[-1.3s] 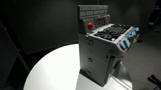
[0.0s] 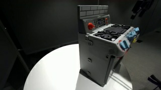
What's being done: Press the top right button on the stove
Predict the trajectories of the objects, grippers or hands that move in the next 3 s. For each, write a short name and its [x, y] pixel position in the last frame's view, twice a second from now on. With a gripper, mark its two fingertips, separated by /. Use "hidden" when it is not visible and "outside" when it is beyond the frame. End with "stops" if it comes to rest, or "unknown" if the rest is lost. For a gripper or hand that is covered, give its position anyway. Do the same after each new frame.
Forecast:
black robot gripper: [132, 19]/[140, 17] [124, 19]/[132, 17] [115, 19]/[124, 18] [108, 19]/[117, 18] [107, 19]/[116, 18] [109, 19]/[118, 18] [111, 19]/[120, 17]

